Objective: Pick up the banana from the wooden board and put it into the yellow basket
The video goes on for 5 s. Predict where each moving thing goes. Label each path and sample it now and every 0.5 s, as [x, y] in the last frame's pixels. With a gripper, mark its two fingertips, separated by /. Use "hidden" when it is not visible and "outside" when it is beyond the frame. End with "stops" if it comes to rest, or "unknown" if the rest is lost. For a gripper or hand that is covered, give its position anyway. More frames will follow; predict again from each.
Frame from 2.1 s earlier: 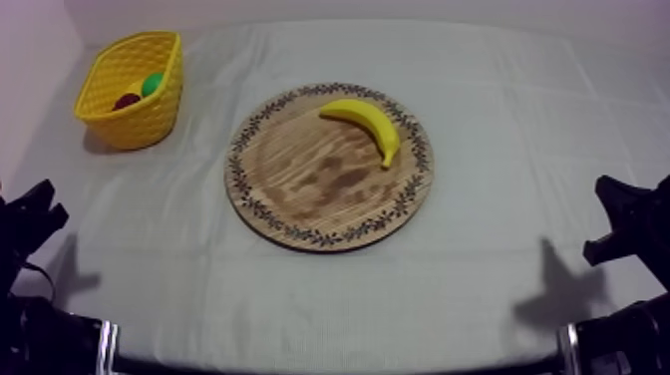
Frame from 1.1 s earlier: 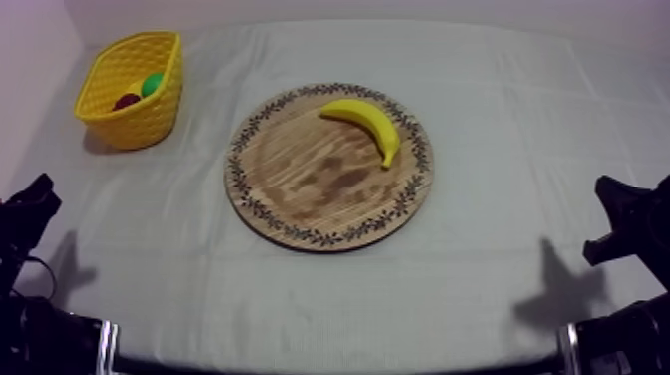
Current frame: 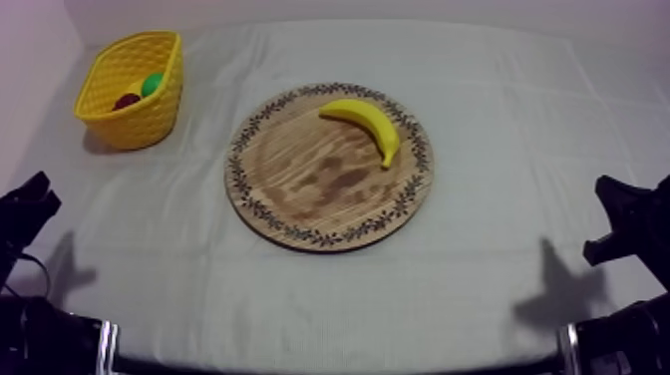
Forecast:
robot's left gripper: [40, 185]/[40, 185] [21, 130]/[21, 130] [56, 55]/[56, 55] [152, 26]/[152, 26] [215, 20]/[215, 20] [267, 16]/[267, 16] [295, 32]/[295, 32] [280, 77]/[280, 77] [299, 72]/[299, 72] [295, 82]/[317, 76] [284, 91]/[340, 71]

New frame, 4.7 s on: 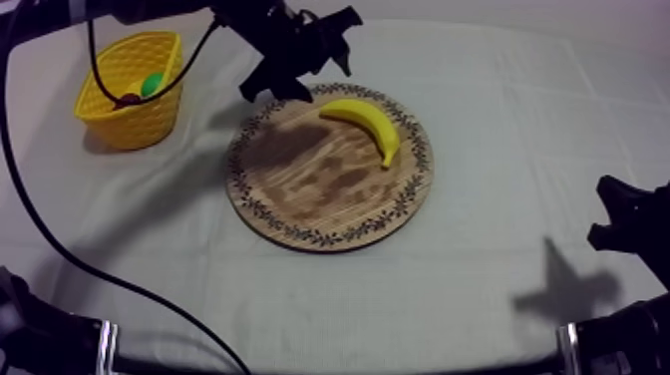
yellow banana: [371, 121] [371, 121] [371, 121] [371, 121] [371, 121] [371, 121] [369, 121] [365, 120] [362, 119] [299, 68] [193, 78]
robot's left gripper: [290, 93]/[333, 80] [287, 83]/[344, 60] [311, 97]/[373, 66] [327, 112]/[384, 83] [323, 127]/[374, 103] [326, 125]/[372, 103] [331, 134]/[372, 116] [335, 137]/[359, 126] [331, 126]/[353, 116] [275, 80]/[295, 66] [176, 83]/[196, 70]

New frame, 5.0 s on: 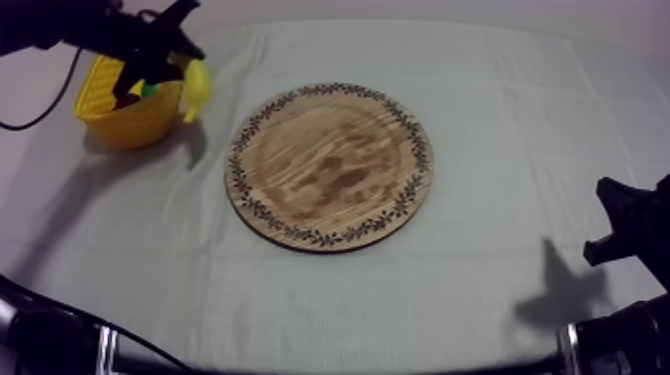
yellow banana: [193, 78] [157, 75] [122, 73] [110, 76] [114, 83] [118, 90] stops
robot's left gripper: [176, 83]/[196, 70] [95, 91]/[114, 84] [88, 68]/[106, 62] [105, 77]/[122, 73] [103, 76]/[133, 72] [92, 78]/[128, 74] [88, 94]/[97, 94] [92, 137]/[92, 137] [83, 198]/[83, 198] [59, 201]/[59, 201] [45, 192]/[45, 192]

